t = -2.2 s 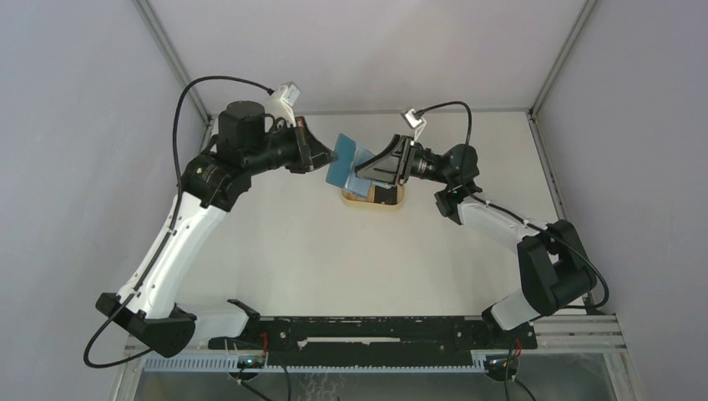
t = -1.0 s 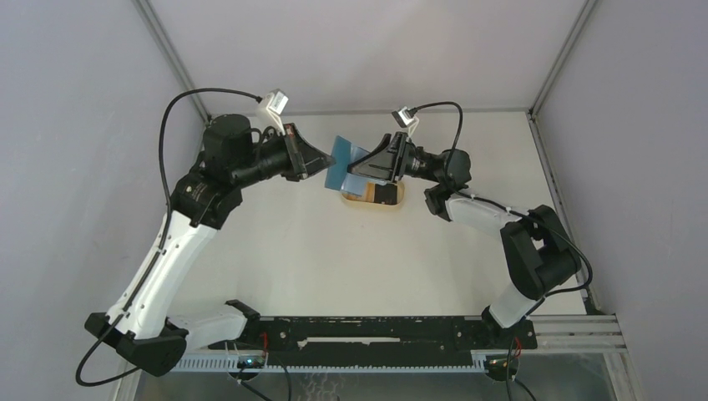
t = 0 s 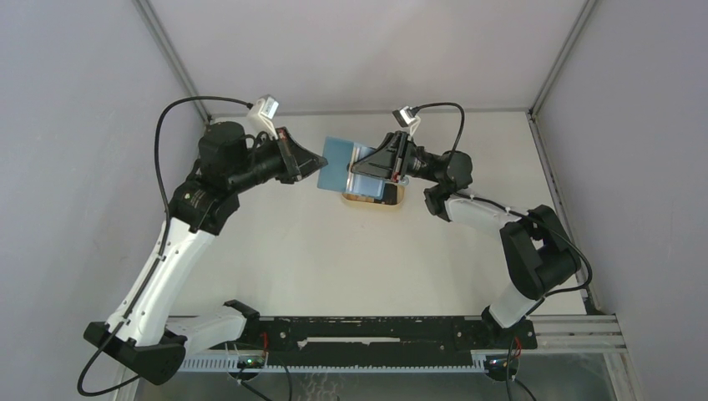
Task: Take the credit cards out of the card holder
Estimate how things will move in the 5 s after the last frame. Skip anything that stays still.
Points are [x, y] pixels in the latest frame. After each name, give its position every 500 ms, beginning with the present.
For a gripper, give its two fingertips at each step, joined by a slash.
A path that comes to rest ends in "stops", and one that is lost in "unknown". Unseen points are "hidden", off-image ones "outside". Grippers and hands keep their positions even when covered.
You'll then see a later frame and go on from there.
blue card holder: [351, 168] [351, 169] [338, 173] [333, 210] [336, 242] [335, 250] stops
orange card with black stripe: hidden hidden [362, 166] [369, 166] [369, 171] [362, 177] [359, 183] stops
robot's left gripper: [326, 160]/[326, 160] [326, 161]/[326, 161] [316, 161]/[316, 161] [319, 202]/[319, 202] [322, 236]/[322, 236] [292, 235]/[318, 227] [298, 217]/[320, 207] [247, 207]/[281, 208] [339, 172]/[341, 186] [299, 163]/[324, 157] [253, 229]/[269, 204]
robot's right gripper: [351, 167]/[349, 167] [348, 168]/[348, 168] [358, 166]/[358, 166] [384, 164]/[384, 164] [378, 172]/[378, 172] [369, 177]/[369, 177] [366, 184]/[366, 184] [366, 191]/[366, 191] [366, 187]/[366, 187] [365, 184]/[365, 184] [356, 179]/[374, 189]

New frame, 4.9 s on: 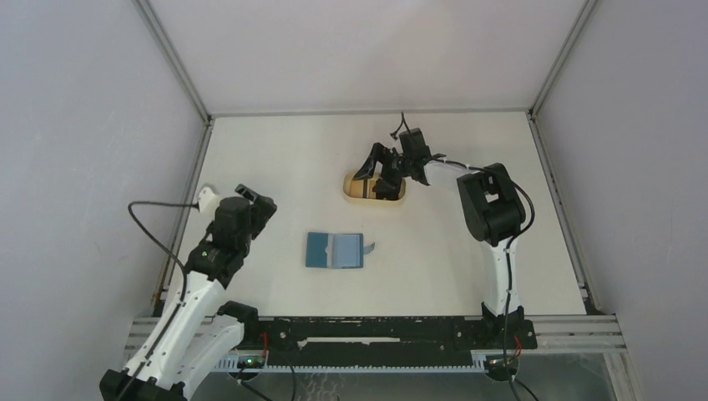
blue card holder: [335, 250] [335, 250] [335, 250] [335, 250] [335, 250] [336, 250] [343, 249] [352, 248] [353, 249] [350, 248] [347, 247]
robot's left gripper: [249, 223]/[269, 199] [270, 233]/[290, 213] [297, 253]/[316, 241] [299, 251]/[318, 240] [300, 251]/[319, 239] [300, 251]/[320, 240] [317, 251]/[336, 242] [338, 236]/[355, 227] [355, 240]/[371, 229] [351, 246]/[360, 232] [350, 242]/[353, 237]
robot's right gripper: [356, 178]/[373, 189] [354, 169]/[376, 172] [372, 234]/[380, 234] [373, 238]/[377, 238] [372, 243]/[373, 243] [372, 243]/[372, 243] [370, 243]/[370, 243] [369, 243]/[369, 243] [372, 242]/[372, 242] [368, 239]/[368, 239] [355, 243]/[355, 243]

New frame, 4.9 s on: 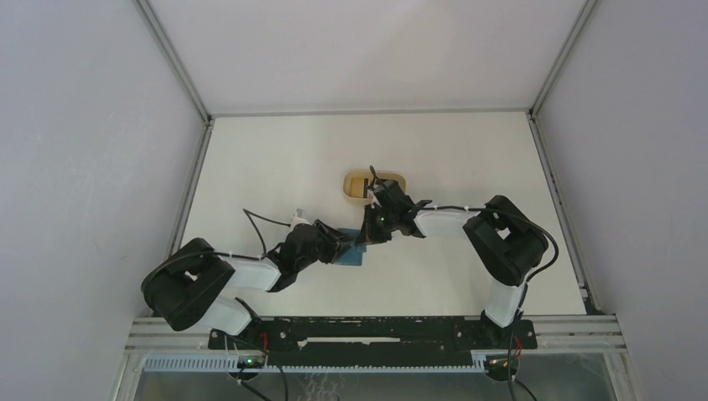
robot's left gripper: [350, 243]/[354, 236] [339, 236]/[339, 236] [337, 244]/[337, 244] [344, 246]/[344, 246] [347, 244]/[347, 244] [343, 248]/[343, 248] [345, 248]/[345, 248] [334, 251]/[334, 251] [339, 248]/[339, 248] stops

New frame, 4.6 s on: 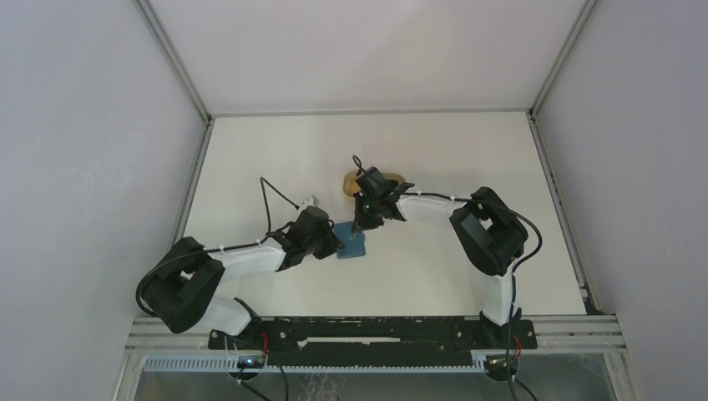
robot's right gripper: [354, 230]/[354, 230] [352, 232]/[352, 232] [347, 232]/[354, 232] [352, 231]/[354, 231] [353, 233]/[355, 232] [354, 233]/[354, 233] [352, 227]/[352, 227] [341, 225]/[358, 220] [350, 229]/[363, 224] [354, 236]/[361, 233] [356, 239]/[362, 236]

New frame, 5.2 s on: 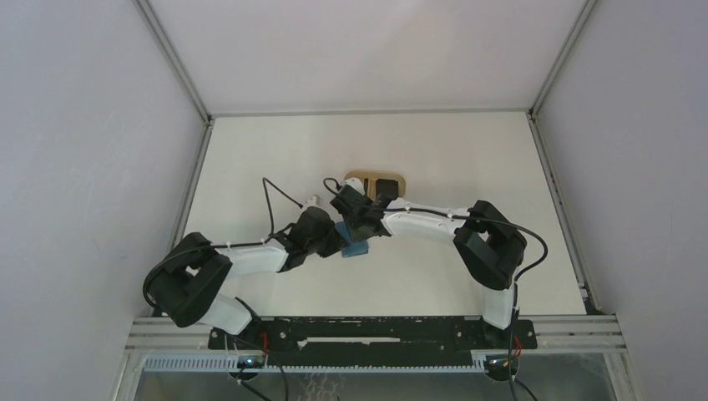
robot's left gripper: [348, 245]/[348, 245] [348, 245]/[348, 245] [348, 245]/[348, 245] [348, 245]/[348, 245] [348, 245]/[348, 245] [348, 246]/[348, 246] [348, 245]/[348, 245] [347, 245]/[347, 245] [346, 245]/[346, 245] [345, 244]/[345, 244] [325, 247]/[342, 242]
robot's right gripper: [356, 236]/[361, 234] [358, 235]/[358, 235] [355, 234]/[355, 234] [356, 233]/[356, 233] [358, 232]/[358, 232] [357, 233]/[357, 233] [355, 234]/[355, 234] [355, 237]/[355, 237] [353, 238]/[353, 238] [347, 237]/[355, 236] [378, 218]/[404, 219]

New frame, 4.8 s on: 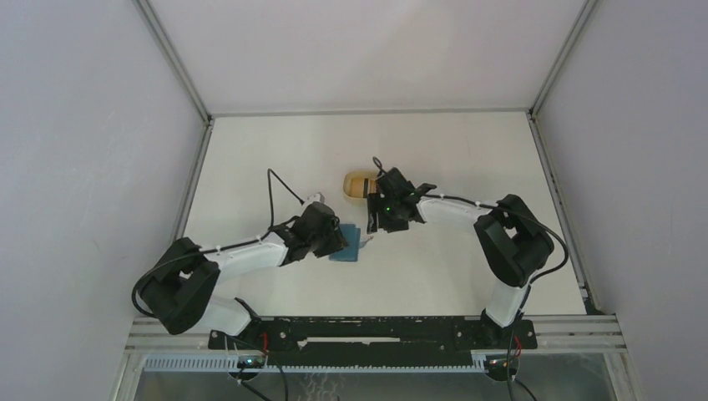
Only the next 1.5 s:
robot's left gripper: [336, 247]/[346, 243] [303, 223]/[327, 213] [267, 213]/[292, 199] [260, 213]/[286, 200]
robot's right gripper: [369, 231]/[388, 230] [389, 194]/[415, 196] [396, 203]/[421, 204] [397, 199]/[421, 200]

